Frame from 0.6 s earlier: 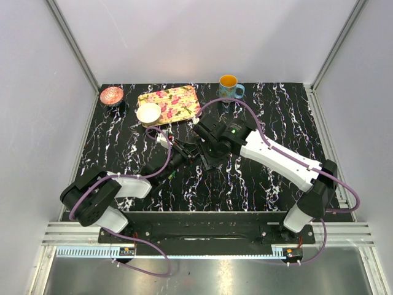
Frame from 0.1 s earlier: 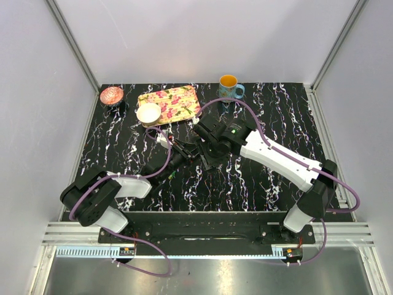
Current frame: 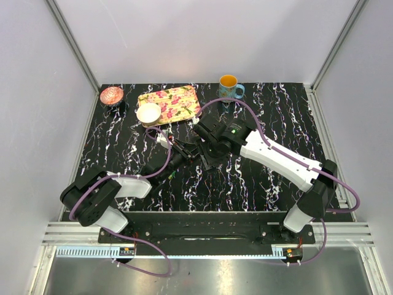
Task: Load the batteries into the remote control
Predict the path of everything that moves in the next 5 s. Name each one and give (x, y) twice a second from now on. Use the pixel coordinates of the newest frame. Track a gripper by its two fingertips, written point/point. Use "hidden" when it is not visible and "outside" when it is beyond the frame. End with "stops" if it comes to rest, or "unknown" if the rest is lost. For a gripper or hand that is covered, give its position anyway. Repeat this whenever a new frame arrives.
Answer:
black remote control: (206, 156) (206, 157) (206, 157) (206, 158) (203, 160) (203, 162) (204, 162) (204, 161) (204, 163) (204, 163) (204, 166)
left gripper: (201, 146)/(200, 156) (202, 146)/(200, 156) (202, 146)/(200, 156) (203, 146)/(201, 156) (207, 148)/(201, 157) (208, 149)/(202, 157) (209, 149)/(202, 158) (210, 148)/(203, 158) (210, 149)/(203, 158) (210, 150)/(203, 159) (209, 152)/(202, 161)
right gripper: (206, 168)/(212, 166) (203, 165)/(210, 163) (200, 162)/(207, 159) (204, 147)/(211, 150) (208, 154)/(215, 161) (206, 160)/(212, 165) (203, 164)/(210, 169) (201, 166)/(210, 171) stops

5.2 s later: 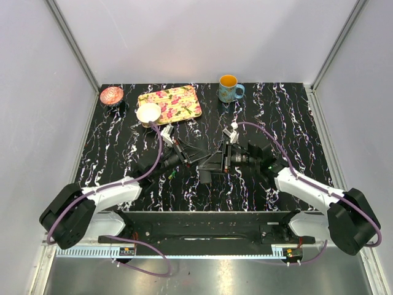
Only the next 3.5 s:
black remote control: (204, 167) (195, 151) (194, 148) (192, 149) (190, 151) (190, 153) (192, 155) (196, 155)
left gripper: (209, 153)/(201, 162) (198, 138)/(192, 146) (201, 133)/(192, 137) (191, 129)/(188, 140) (181, 124)/(183, 142) (176, 127)/(179, 145) (192, 138)/(186, 147) (201, 147)/(191, 151)
right gripper: (198, 167)/(207, 171) (211, 165)/(217, 169) (245, 161)/(248, 170) (246, 162)/(249, 171) (246, 162)/(250, 171) (245, 162)/(248, 171) stops

